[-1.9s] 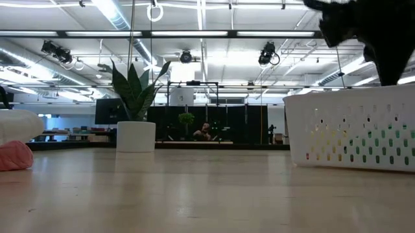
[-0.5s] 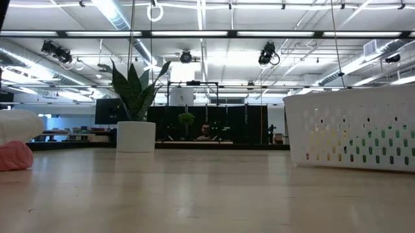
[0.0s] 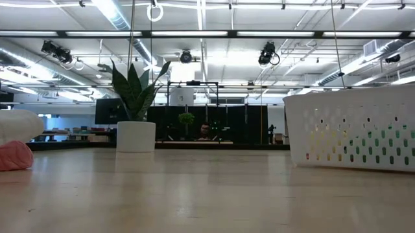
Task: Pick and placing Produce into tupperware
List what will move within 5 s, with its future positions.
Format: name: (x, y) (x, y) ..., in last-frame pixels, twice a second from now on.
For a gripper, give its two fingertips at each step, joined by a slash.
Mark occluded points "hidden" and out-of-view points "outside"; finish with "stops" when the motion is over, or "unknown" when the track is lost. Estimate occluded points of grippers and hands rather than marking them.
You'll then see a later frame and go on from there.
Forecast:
pink soft item: (12, 156) (12, 156) (12, 156) (12, 156) (13, 156) (29, 141) hidden (348, 58) (341, 121) hidden hidden
white rolled towel: (14, 127) (14, 127) (14, 127) (14, 127) (14, 130) (8, 138) (13, 136) stops
robot's left gripper: outside (34, 69)/(20, 55) (38, 119)/(16, 104) (16, 145)/outside (11, 164)/outside (22, 149)/(20, 147) outside (347, 53)/(352, 49) (338, 72)/(361, 49) (196, 16)/(204, 5) outside

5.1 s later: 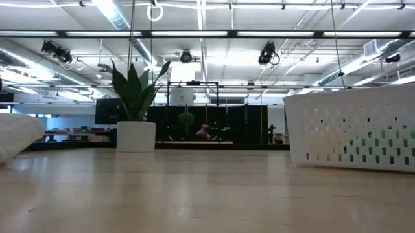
robot's left gripper: outside outside outside outside (100, 7)/outside (111, 37)/(109, 27) (113, 46)/(111, 37) stops
robot's right gripper: outside outside/(324, 14) outside (311, 6)/(306, 22) (312, 6)/(306, 22) (311, 12)/(306, 27) (311, 40)/(308, 54) (325, 23)/(316, 39) (331, 10)/(320, 27) (335, 27)/(323, 44) (328, 87)/(324, 99)

